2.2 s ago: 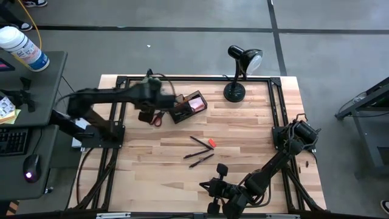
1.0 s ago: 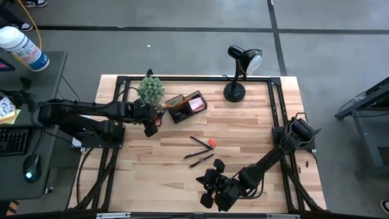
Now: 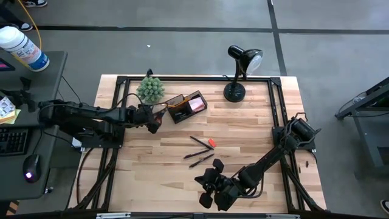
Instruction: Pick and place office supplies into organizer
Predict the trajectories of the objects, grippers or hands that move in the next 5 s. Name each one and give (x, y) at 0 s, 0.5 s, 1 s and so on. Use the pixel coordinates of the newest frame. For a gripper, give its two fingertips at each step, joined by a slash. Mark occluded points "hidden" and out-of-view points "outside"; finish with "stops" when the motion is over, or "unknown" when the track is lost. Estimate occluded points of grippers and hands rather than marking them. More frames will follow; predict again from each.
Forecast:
red-handled scissors: (159, 117) (159, 117) (159, 117) (159, 117) (159, 117) (160, 117) (160, 116) (159, 114) (158, 111) (158, 103) (157, 97)
robot's left gripper: (148, 116)/(154, 120) (153, 117)/(158, 121) (151, 120)/(157, 124) (153, 117)/(159, 121) (154, 117)/(160, 121) (154, 117)/(160, 121) (155, 120)/(160, 124) (154, 123)/(155, 123) (147, 121)/(148, 122) (144, 114)/(145, 115) (140, 101)/(140, 102)

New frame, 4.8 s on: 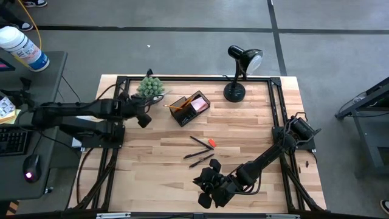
red-handled scissors: (158, 97) (154, 96) (160, 99) (166, 103) (169, 103) (172, 103) stops
robot's left gripper: (143, 106)/(144, 106) (141, 97)/(141, 98) (149, 97)/(149, 99) (154, 96)/(154, 97) (159, 94)/(158, 95) (165, 94)/(165, 95) (168, 98)/(167, 98) (172, 100)/(168, 102) (172, 95)/(166, 98) (174, 91)/(169, 95) (177, 91)/(176, 99)

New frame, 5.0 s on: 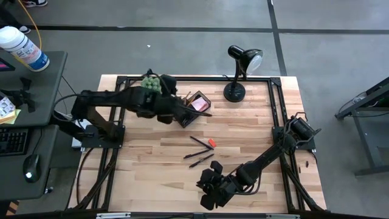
robot's left gripper: (177, 91)/(176, 99) (179, 130)/(177, 138) (177, 151)/(175, 160) (177, 144)/(175, 153) (183, 132)/(181, 140) (171, 119)/(169, 128) (168, 118)/(167, 127) stops
robot's right gripper: (196, 185)/(197, 184) (206, 185)/(206, 184) (214, 167)/(214, 167) (218, 153)/(218, 153) (204, 135)/(204, 135) (204, 132)/(204, 132) (215, 122)/(215, 122) (228, 123)/(228, 123) (237, 130)/(237, 130) (241, 136)/(241, 136) (241, 136)/(241, 136)

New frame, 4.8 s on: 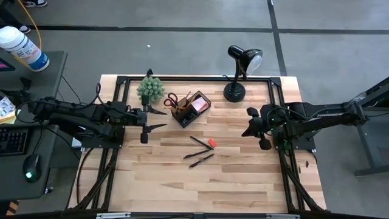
robot's right gripper: (241, 136)/(241, 136) (241, 136)/(241, 135) (231, 135)/(231, 135) (212, 137)/(213, 135) (206, 139)/(209, 136) (206, 139)/(212, 135) (208, 142)/(213, 137) (208, 143)/(213, 138) (210, 145)/(215, 140) stops

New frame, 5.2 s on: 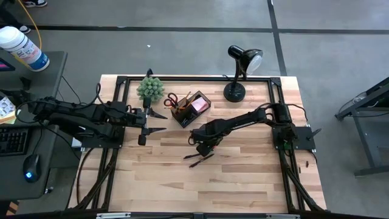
robot's left gripper: (168, 119)/(166, 128) (167, 119)/(166, 128) (156, 124)/(153, 133) (149, 121)/(146, 131) (150, 122)/(147, 131) (150, 122)/(147, 131) (151, 120)/(148, 130) stops
robot's right gripper: (211, 147)/(214, 144) (206, 144)/(208, 142) (202, 134)/(203, 131) (189, 121)/(189, 118) (189, 117)/(188, 114) (189, 118)/(187, 115) (188, 117)/(187, 114) (192, 117)/(190, 113) (190, 116)/(189, 112) (192, 123)/(193, 119) (200, 135)/(201, 131)

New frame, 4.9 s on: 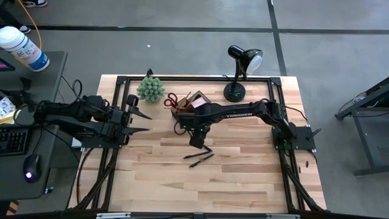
robot's left gripper: (152, 120)/(150, 129) (153, 119)/(150, 128) (160, 121)/(158, 129) (166, 124)/(164, 133) (166, 119)/(165, 128) (170, 120)/(170, 128) (171, 123)/(171, 131) (171, 122)/(171, 130) (170, 117)/(171, 125) (169, 115)/(169, 123) (168, 113)/(169, 121)
robot's right gripper: (200, 134)/(201, 130) (208, 140)/(209, 136) (215, 136)/(216, 132) (229, 131)/(231, 127) (232, 140)/(234, 136) (229, 145)/(231, 141) (222, 140)/(224, 136) (220, 136)/(222, 132) (220, 138)/(222, 134) (224, 138)/(226, 135) (226, 136)/(226, 135)

